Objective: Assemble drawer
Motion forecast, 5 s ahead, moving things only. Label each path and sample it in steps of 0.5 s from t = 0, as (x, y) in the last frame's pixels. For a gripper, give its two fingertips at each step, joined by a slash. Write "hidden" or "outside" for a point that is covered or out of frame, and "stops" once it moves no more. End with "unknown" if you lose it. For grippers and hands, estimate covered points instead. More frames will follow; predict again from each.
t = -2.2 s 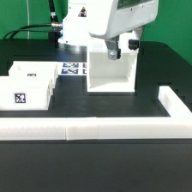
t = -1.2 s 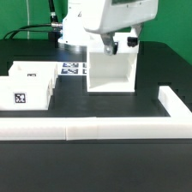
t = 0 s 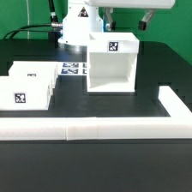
white drawer housing: (112, 62) (112, 62) (112, 62) (111, 62) (110, 62) (109, 64) (112, 72) (119, 85) (122, 87) (126, 86) (129, 84)
gripper: (114, 30)/(140, 30) (118, 34)/(146, 33) (117, 40)/(145, 39) (121, 44)/(140, 43) (129, 44)/(131, 44) (129, 44)/(131, 44) (134, 53)/(136, 52) (147, 64)/(149, 64) (152, 65)/(154, 65) (156, 65)/(158, 65) (156, 67)/(159, 67)

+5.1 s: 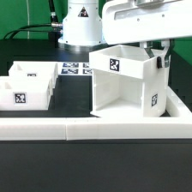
white drawer housing: (130, 84) (138, 83) (146, 83) (152, 86) (155, 88) stops
gripper: (157, 67)/(159, 67) (155, 66)/(157, 66) (153, 70)/(154, 70) (164, 76)/(165, 77) (165, 76)/(166, 77) (161, 72)/(173, 78) (155, 51)/(174, 52) (148, 52)/(173, 52) (124, 49)/(159, 48) (101, 49)/(138, 43) (71, 53)/(106, 48)

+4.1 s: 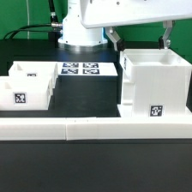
white drawer with knob: (24, 93) (24, 93) (24, 93) (24, 93) (24, 93) (24, 93) (24, 93) (24, 93) (26, 93) (30, 91) (35, 88)
gripper: (123, 50)/(159, 48) (94, 48)/(130, 42) (71, 53)/(106, 48) (63, 56)/(96, 53) (42, 70)/(74, 68) (39, 74)/(70, 72) (33, 86)/(63, 84) (33, 94)/(63, 92) (42, 94)/(54, 93) (47, 93)/(49, 93) (48, 93)/(50, 93)

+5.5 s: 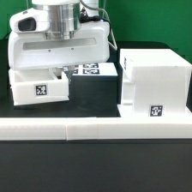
white drawer with knob: (40, 86) (47, 89) (60, 92) (66, 95) (76, 98) (86, 101) (96, 103) (97, 105) (100, 106) (101, 106) (102, 106)
gripper: (60, 85)/(62, 85) (63, 86)/(64, 86) (69, 88)/(71, 87) (71, 90)/(71, 89) (66, 93)/(66, 92) (67, 95)/(67, 95) (83, 99)/(82, 98) (82, 100)/(82, 99) (83, 100)/(83, 100) (87, 102)/(87, 101) (90, 102)/(90, 101)

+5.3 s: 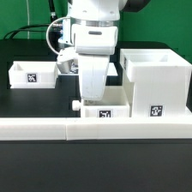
white drawer with knob: (104, 107) (110, 107) (114, 107) (116, 107) (116, 107) (116, 107) (116, 107) (116, 107) (116, 107) (117, 107) (121, 107)
gripper: (90, 103)/(90, 102) (96, 102)/(96, 102) (96, 103)/(96, 102) (99, 103)/(99, 102) (100, 101)/(99, 93) (97, 83)/(95, 69) (78, 79)/(76, 65) (64, 86)/(63, 71) (57, 99)/(58, 83) (70, 103)/(71, 86) (84, 104)/(86, 86)

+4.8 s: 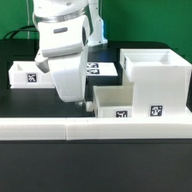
white drawer with knob: (119, 107) (122, 106) (122, 106) (120, 106) (121, 106) (123, 106) (124, 107) (129, 107) (145, 107) (148, 107) (148, 107)
gripper: (80, 104)/(82, 86) (92, 104)/(95, 86) (92, 104)/(96, 86) (79, 103)/(83, 85) (80, 102)/(84, 85) (85, 105)/(92, 88) (86, 106)/(94, 88) (92, 107)/(94, 90) (103, 107)/(103, 90) (107, 107)/(107, 90) (91, 108)/(92, 90)

